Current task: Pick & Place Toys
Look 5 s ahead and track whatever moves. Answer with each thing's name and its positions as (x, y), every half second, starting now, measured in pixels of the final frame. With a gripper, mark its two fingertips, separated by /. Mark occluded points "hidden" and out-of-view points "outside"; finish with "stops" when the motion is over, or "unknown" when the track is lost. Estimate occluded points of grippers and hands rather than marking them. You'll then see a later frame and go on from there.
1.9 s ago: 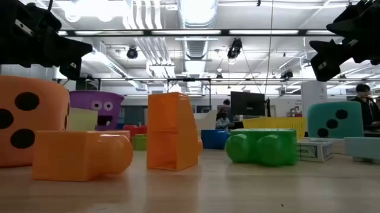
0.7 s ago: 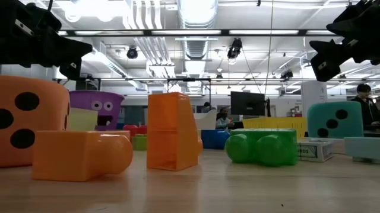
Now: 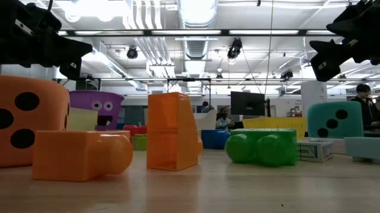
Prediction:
robot's left gripper: (91, 49)/(91, 49) (91, 49)/(91, 49) (92, 38)/(92, 38) (91, 49)/(91, 49) (97, 36)/(97, 36) (112, 41)/(112, 41) (111, 47)/(111, 46) (109, 53)/(109, 48) (109, 52)/(109, 47) (108, 55)/(108, 49) (108, 55)/(108, 50)
robot's right gripper: (326, 30)/(311, 44) (322, 5)/(307, 21) (324, 1)/(309, 16) outside/(316, 1) outside (295, 13)/(287, 22) (273, 51)/(268, 55) (261, 57)/(255, 61) (241, 79)/(233, 81) (244, 104)/(229, 103) (250, 133)/(234, 130)

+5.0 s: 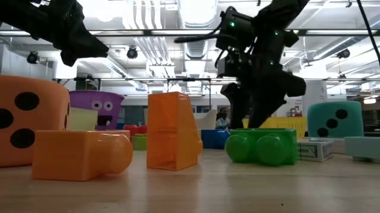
small yellow block: hidden hidden hidden (233, 119) (223, 101) (211, 78) (198, 61) (185, 53) (175, 47) (173, 46) (169, 44)
robot's left gripper: (108, 55)/(108, 50) (108, 55)/(108, 50) (108, 54)/(108, 49) (108, 54)/(108, 49) (108, 54)/(109, 49) (123, 42)/(125, 32) (145, 54)/(153, 34) (164, 52)/(173, 32) (170, 57)/(180, 38) (174, 49)/(177, 43) (174, 48)/(177, 43)
robot's right gripper: (250, 133)/(234, 130) (257, 142)/(241, 138) (253, 143)/(246, 141) (246, 131)/(240, 129) (230, 85)/(228, 85) (219, 74)/(218, 73) (198, 61)/(198, 56) (184, 56)/(184, 51) (179, 52)/(180, 47) (176, 50)/(177, 45) (175, 52)/(177, 43)

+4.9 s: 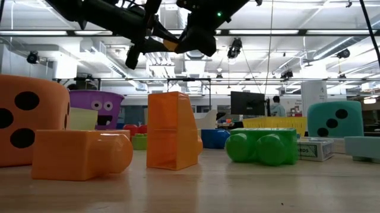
small yellow block: (172, 46) (156, 39) (109, 53) (77, 69) hidden hidden hidden hidden hidden hidden hidden
robot's left gripper: (175, 48)/(177, 43) (154, 42)/(156, 37) (108, 56)/(110, 52) (74, 75)/(75, 71) (60, 103)/(61, 102) (65, 122)/(65, 123) (63, 129)/(63, 130) (62, 130)/(62, 131) (58, 117)/(58, 120) (84, 94)/(92, 94) (132, 56)/(136, 43)
robot's right gripper: (176, 51)/(177, 44) (182, 50)/(184, 42) (211, 60)/(213, 57) (223, 60)/(226, 61) (223, 61)/(226, 62) (224, 62)/(227, 63) (224, 63)/(227, 63) (224, 63)/(227, 63) (224, 63)/(227, 63) (231, 67)/(232, 73) (276, 81)/(265, 88)

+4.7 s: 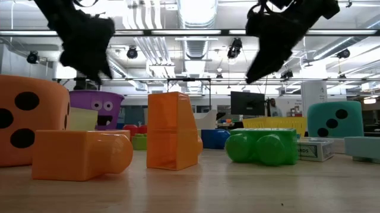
small teal block: hidden hidden hidden hidden hidden hidden hidden (235, 74) (201, 41) (192, 34) (188, 35)
robot's left gripper: (108, 81)/(116, 75) (134, 51)/(137, 38) (134, 50)/(137, 37) (135, 50)/(138, 37) (135, 50)/(138, 38) (135, 50)/(138, 38) (135, 50)/(138, 38) (149, 38)/(157, 18) (171, 42)/(181, 22) (180, 42)/(191, 22) (183, 42)/(192, 26)
robot's right gripper: (249, 78)/(248, 83) (287, 85)/(274, 91) (295, 114)/(277, 116) (299, 137)/(279, 136) (298, 142)/(279, 139) (291, 144)/(279, 142) (285, 136)/(277, 135) (225, 66)/(224, 63) (199, 45)/(200, 41) (190, 36)/(191, 32) (186, 40)/(188, 35)

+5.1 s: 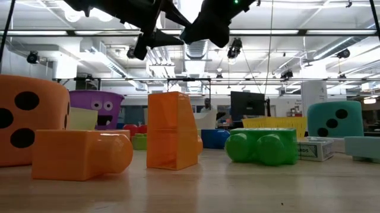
small teal block: (187, 36) (187, 36) (188, 32) (171, 28) (128, 42) (85, 57) (51, 82) hidden hidden hidden hidden
robot's left gripper: (184, 41)/(192, 26) (187, 37)/(191, 30) (188, 35)/(191, 28) (170, 30)/(173, 23) (132, 40)/(133, 36) (83, 61)/(84, 56) (47, 89)/(48, 86) (31, 120)/(33, 117) (28, 135)/(31, 133) (30, 139)/(33, 138) (32, 139)/(35, 138)
robot's right gripper: (186, 40)/(188, 35) (185, 38)/(186, 33) (182, 39)/(185, 29) (184, 44)/(188, 34) (203, 40)/(205, 38) (231, 39)/(231, 45) (233, 45)/(234, 50) (233, 45)/(234, 51) (233, 45)/(234, 50) (235, 51)/(236, 58) (236, 52)/(237, 61)

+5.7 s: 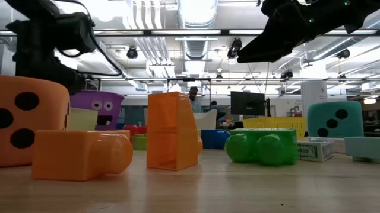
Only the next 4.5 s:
robot's left gripper: (28, 132)/(40, 128) (71, 95)/(82, 90) (128, 64)/(135, 54) (127, 67)/(134, 58) stops
robot's right gripper: (238, 56)/(237, 61) (257, 74)/(253, 84) (284, 89)/(275, 98) (313, 99)/(298, 106) (292, 98)/(295, 104) (300, 112)/(296, 114) (295, 108)/(291, 112) (298, 119)/(298, 122) (302, 122)/(303, 126) (302, 133)/(305, 136)

